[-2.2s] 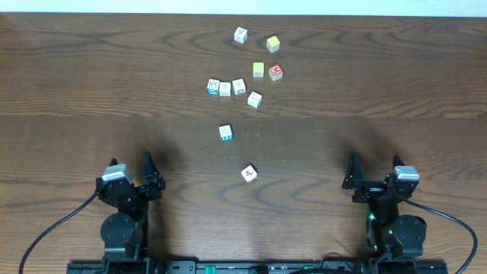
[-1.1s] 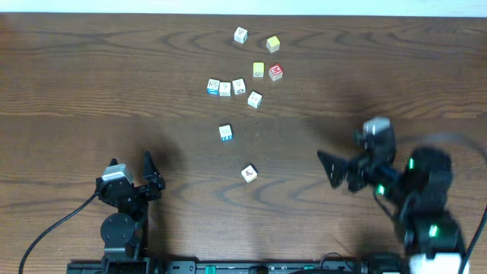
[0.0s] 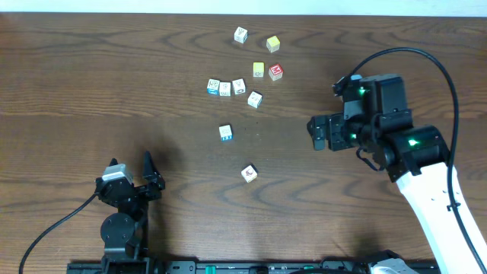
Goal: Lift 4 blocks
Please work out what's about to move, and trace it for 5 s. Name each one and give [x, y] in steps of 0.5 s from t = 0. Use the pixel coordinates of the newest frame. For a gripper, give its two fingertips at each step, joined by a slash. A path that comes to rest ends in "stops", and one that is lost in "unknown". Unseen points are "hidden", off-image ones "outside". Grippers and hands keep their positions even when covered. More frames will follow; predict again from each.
robot's right gripper: [308, 127]/[346, 119] [272, 132]/[308, 120] [242, 157]/[273, 140] [238, 185]/[263, 164] [245, 178]/[257, 169] [247, 174]/[253, 170] [247, 171]/[255, 169] [249, 167]/[257, 167] [242, 166]/[267, 165] [244, 165]/[267, 164] [243, 165]/[277, 157]

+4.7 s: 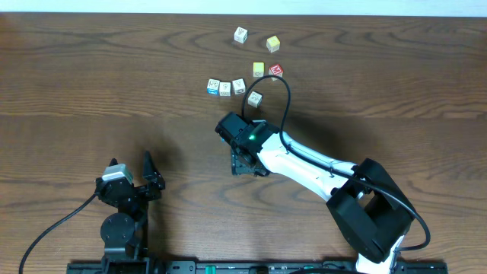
robot's right gripper: [242, 164]/[270, 162] [244, 153]/[277, 143] [209, 122]/[242, 110] [214, 140]/[237, 132] [214, 138]/[231, 131] [223, 132]/[229, 129] [251, 109]/[258, 107] [282, 139]/[289, 139] [274, 162]/[281, 162] [265, 170]/[272, 170] [268, 167]/[275, 167]

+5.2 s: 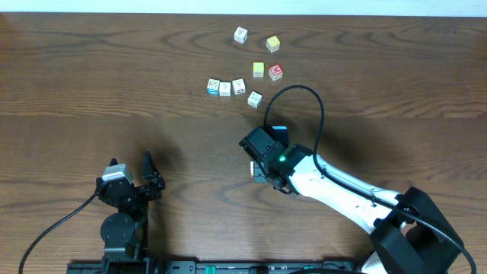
robot's right gripper: [267, 167]/[276, 167] [262, 167]/[281, 167] [265, 165]/[276, 165] [287, 159]/[287, 159] [288, 172]/[288, 172] [282, 177]/[282, 177] [289, 182]/[289, 182] [286, 180]/[286, 180] [283, 181]/[283, 181] [279, 179]/[279, 179] [276, 178]/[276, 178]

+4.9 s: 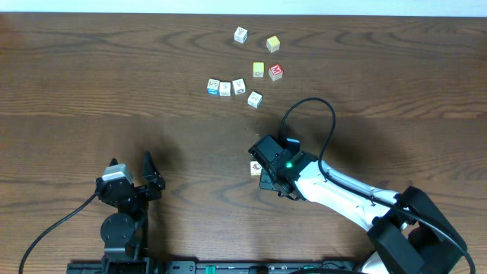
robot's right gripper: [277, 179]/[277, 179] [273, 177]/[273, 177] [285, 187]/[285, 187] [293, 166]/[293, 166] [283, 164]/[283, 164] [279, 166]/[279, 166] [276, 166]/[276, 166] [281, 156]/[297, 154] [256, 107]/[286, 97] [249, 101]/[270, 86] [256, 97]/[273, 81]

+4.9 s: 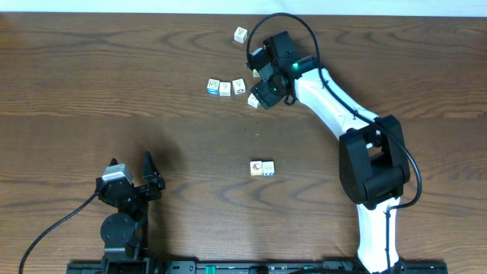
robot's right gripper: [258, 97]/[275, 82] [249, 108]/[263, 92] [246, 106]/[258, 91] [246, 103]/[256, 91] [249, 102]/[256, 93] [252, 101]/[257, 95] [256, 92]/[260, 88] [296, 84]/[304, 80] [339, 123]/[349, 122] [306, 165]/[313, 164] [289, 163]/[296, 163]

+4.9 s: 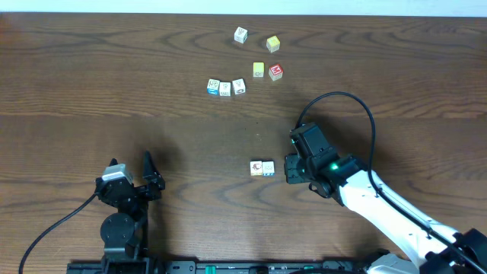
robot's right gripper: [290, 164]/[297, 163] [285, 164]/[292, 164] [282, 165]/[289, 164] [282, 165]/[289, 164] [279, 166]/[291, 164] [278, 166]/[292, 164] [278, 166]/[292, 164] [279, 165]/[290, 164] [280, 165]/[290, 164] [276, 160]/[288, 159] [283, 157]/[293, 157]

